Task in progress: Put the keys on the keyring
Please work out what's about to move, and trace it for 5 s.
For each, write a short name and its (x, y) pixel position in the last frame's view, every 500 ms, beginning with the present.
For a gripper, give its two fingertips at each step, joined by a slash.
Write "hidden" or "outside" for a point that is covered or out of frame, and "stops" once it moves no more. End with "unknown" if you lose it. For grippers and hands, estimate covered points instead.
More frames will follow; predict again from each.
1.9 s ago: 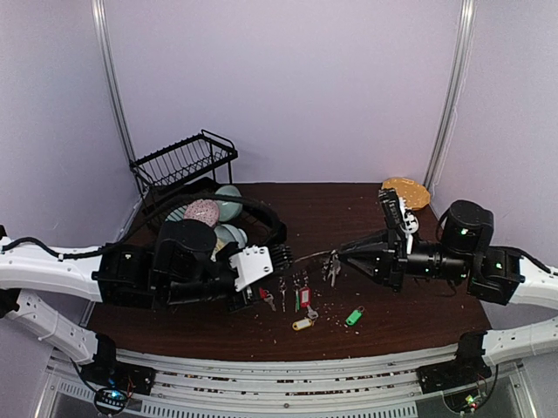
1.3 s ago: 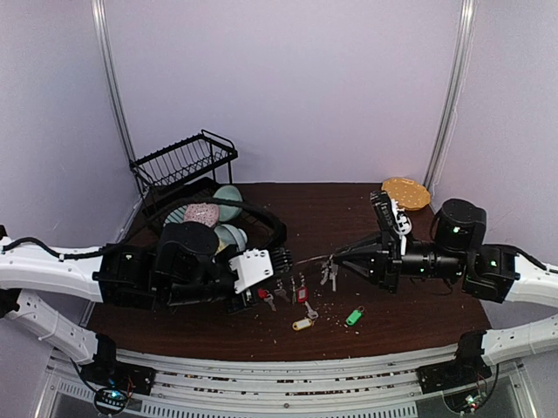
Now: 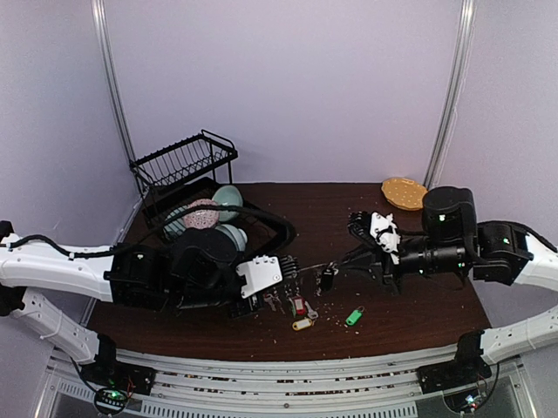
perforated metal keyring plate with attached keys: (300, 273) (291, 251) (294, 243) (295, 242) (299, 247) (300, 247) (299, 247) (299, 248) (299, 248) (298, 249) (295, 253)
key with black tag: (326, 279) (319, 247) (323, 239) (326, 241) (330, 250) (331, 252) (331, 251) (331, 251) (330, 251) (330, 253) (331, 258)
robot's left gripper: (276, 281)/(276, 282) (275, 265)/(275, 265) (274, 262)/(275, 262) (276, 257)/(276, 258) (278, 259)/(279, 259) (278, 259)/(279, 260) (278, 259)/(279, 260) (278, 258)/(278, 258) (279, 259)/(279, 260) stops
robot's right gripper: (340, 266)/(342, 260) (340, 238)/(341, 236) (344, 236)/(346, 231) (342, 228)/(341, 221) (337, 235)/(337, 230) (338, 240)/(337, 231) (338, 240)/(335, 229) (337, 234)/(336, 227) (336, 234)/(335, 227) (335, 234)/(335, 234) (330, 238)/(330, 238)

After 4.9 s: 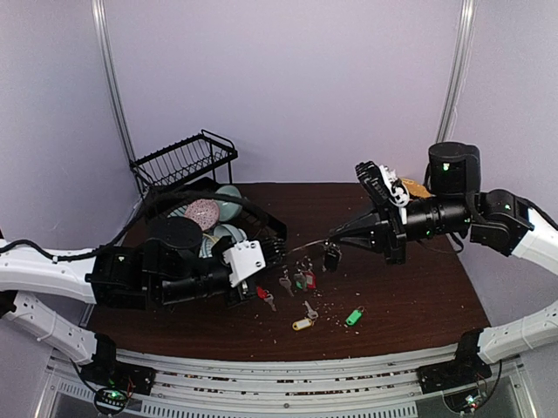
perforated metal keyring plate with attached keys: (296, 252) (290, 254) (293, 241) (295, 226) (300, 229) (301, 222) (303, 220) (303, 219) (305, 219) (301, 219) (295, 223)
key with black tag: (331, 257) (325, 257) (321, 244) (317, 240) (323, 254) (326, 249) (325, 247) (323, 245) (323, 247) (324, 246) (331, 249)
robot's left gripper: (278, 263)/(278, 263) (276, 265)/(276, 265) (269, 251)/(269, 252) (269, 233)/(269, 233) (271, 233)/(271, 233) (271, 227)/(271, 228) (273, 227)/(273, 227) (274, 224)/(274, 225) (275, 223)/(275, 224) (270, 220)/(270, 221) (266, 226)/(266, 226)
robot's right gripper: (330, 237)/(330, 237) (331, 239)/(331, 237) (332, 233)/(333, 229) (339, 225)/(338, 218) (340, 234)/(337, 225) (338, 245)/(335, 236) (338, 236)/(335, 226) (335, 236)/(330, 223) (333, 236)/(332, 233) (330, 231)/(330, 230) (330, 241)/(330, 240)

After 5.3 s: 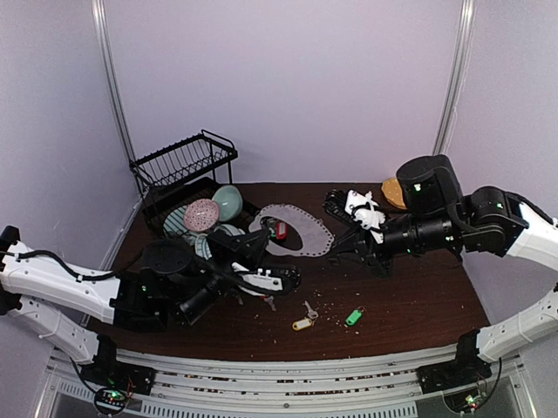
perforated metal keyring plate with attached keys: (292, 230) (293, 230) (296, 221) (299, 213) (298, 213) (296, 215) stops
key with black tag: (335, 257) (318, 260) (323, 251) (326, 243) (328, 242) (329, 243) (328, 244) stops
robot's left gripper: (267, 232)/(267, 233) (268, 233)/(268, 234) (265, 223)/(266, 224) (269, 219)/(269, 219) (269, 219)/(269, 220) (264, 222)/(264, 222) (267, 240)/(267, 241) (270, 238)/(270, 238) (267, 224)/(268, 225) stops
robot's right gripper: (330, 252)/(330, 251) (336, 259)/(338, 247) (346, 249)/(348, 235) (338, 231)/(338, 224) (333, 227)/(333, 227) (331, 227)/(331, 227) (330, 262)/(331, 261) (348, 256)/(351, 240) (350, 234)/(349, 225) (340, 232)/(338, 225) (332, 238)/(330, 230)

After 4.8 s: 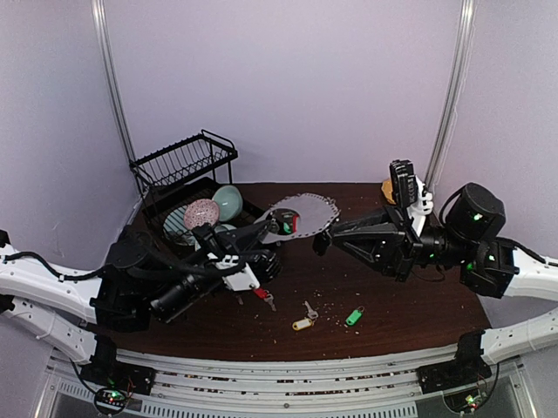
perforated metal keyring plate with attached keys: (299, 218) (299, 219) (300, 219) (300, 219) (295, 222) (287, 228) (289, 233) (293, 231) (296, 223) stops
key with black tag: (322, 242) (327, 246) (327, 247) (328, 246) (328, 245) (327, 255) (326, 266) (328, 261) (325, 251) stops
robot's left gripper: (269, 224)/(269, 225) (269, 224)/(269, 225) (270, 226)/(270, 226) (270, 226)/(270, 227) (265, 227)/(265, 228) (261, 232)/(261, 233) (263, 240)/(263, 241) (264, 235)/(264, 235) (265, 228)/(265, 229) stops
robot's right gripper: (334, 236)/(332, 229) (333, 238)/(330, 226) (336, 233)/(335, 229) (332, 235)/(331, 231) (335, 230)/(335, 230) (331, 246)/(331, 246) (327, 259)/(327, 259) (342, 253)/(343, 240) (334, 245)/(334, 237) (335, 236)/(335, 230) (329, 241)/(329, 241)

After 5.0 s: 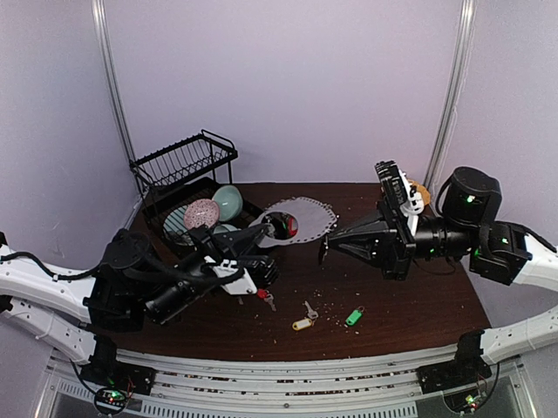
perforated metal keyring plate with attached keys: (296, 222) (290, 220) (287, 229) (288, 227) (292, 226) (290, 219) (287, 212) (285, 200) (278, 189) stops
key with black tag: (323, 250) (320, 243) (320, 261) (323, 254) (318, 262) (322, 266) (321, 266) (323, 242) (317, 223) stops
robot's left gripper: (265, 228)/(265, 228) (260, 226)/(260, 226) (260, 233)/(260, 234) (259, 231)/(259, 232) (260, 231)/(261, 232) (258, 221)/(258, 222) (255, 217)/(255, 217) (257, 211)/(257, 211) (249, 197)/(250, 197) stops
robot's right gripper: (328, 241)/(328, 241) (327, 233)/(327, 233) (322, 257)/(322, 257) (338, 249)/(338, 248) (333, 244)/(332, 235) (333, 252)/(330, 239) (332, 269)/(328, 250) (342, 236)/(343, 225) (338, 223)/(342, 213) (326, 219)/(330, 210) (325, 211)/(326, 209)

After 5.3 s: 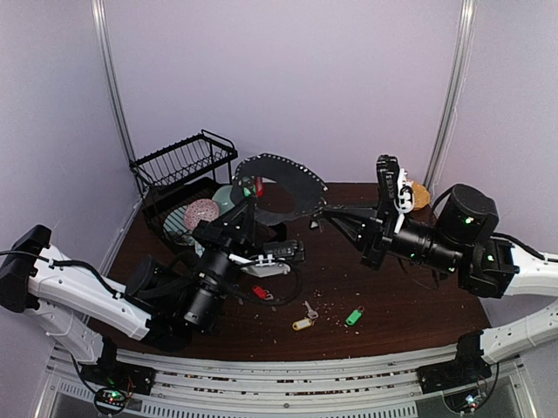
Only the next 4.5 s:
perforated metal keyring plate with attached keys: (279, 189) (274, 192) (278, 198) (280, 200) (281, 197) (281, 197) (279, 197) (277, 199) (280, 209) (282, 212)
key with black tag: (316, 223) (323, 221) (313, 231) (319, 233) (326, 233) (321, 235) (317, 234) (315, 230) (320, 244) (323, 248)
robot's left gripper: (252, 199)/(253, 200) (248, 202)/(248, 202) (252, 209)/(252, 210) (253, 210)/(253, 210) (254, 207)/(254, 207) (254, 207)/(254, 207) (253, 207)/(253, 207) (252, 208)/(252, 209) (255, 217)/(255, 217) (257, 222)/(258, 222)
robot's right gripper: (326, 209)/(326, 209) (327, 203)/(327, 203) (326, 221)/(326, 221) (340, 232)/(341, 229) (331, 232)/(334, 223) (325, 225)/(330, 212) (324, 221)/(325, 220) (326, 220)/(326, 220) (324, 231)/(324, 231) (322, 242)/(322, 242)

